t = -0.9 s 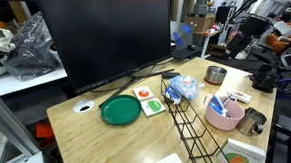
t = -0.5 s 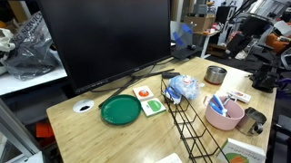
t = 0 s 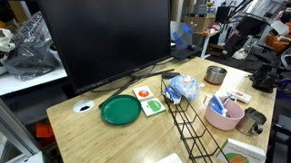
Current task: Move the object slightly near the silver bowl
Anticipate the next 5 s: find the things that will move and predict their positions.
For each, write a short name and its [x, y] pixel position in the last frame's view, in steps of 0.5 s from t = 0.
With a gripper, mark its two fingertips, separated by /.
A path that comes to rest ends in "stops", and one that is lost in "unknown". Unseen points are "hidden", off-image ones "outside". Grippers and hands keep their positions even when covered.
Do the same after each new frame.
blue and clear plastic bag: [185, 87] [185, 87] [185, 87] [185, 87] [185, 87] [185, 87] [184, 86] [182, 85] [183, 83] [184, 78] [186, 67]
black robot gripper: [221, 56]/[228, 58] [209, 67]/[215, 64] [202, 77]/[208, 72] [198, 84]/[203, 78] [194, 88]/[200, 81] [193, 90]/[198, 84] [192, 89]/[195, 85] [193, 86]/[194, 85] [192, 79]/[194, 78] [192, 71]/[193, 70] [193, 60]/[194, 59]

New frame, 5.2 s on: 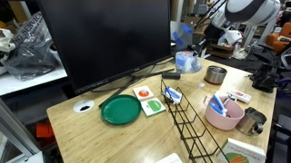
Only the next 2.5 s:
blue and clear plastic bag: [187, 63] [195, 57] [198, 67] [197, 72] stops
black robot gripper: [194, 55]/[195, 54] [200, 50]/[202, 50] [203, 61]/[204, 61] [201, 66]/[204, 65] [198, 68]/[205, 66] [198, 68]/[206, 64]

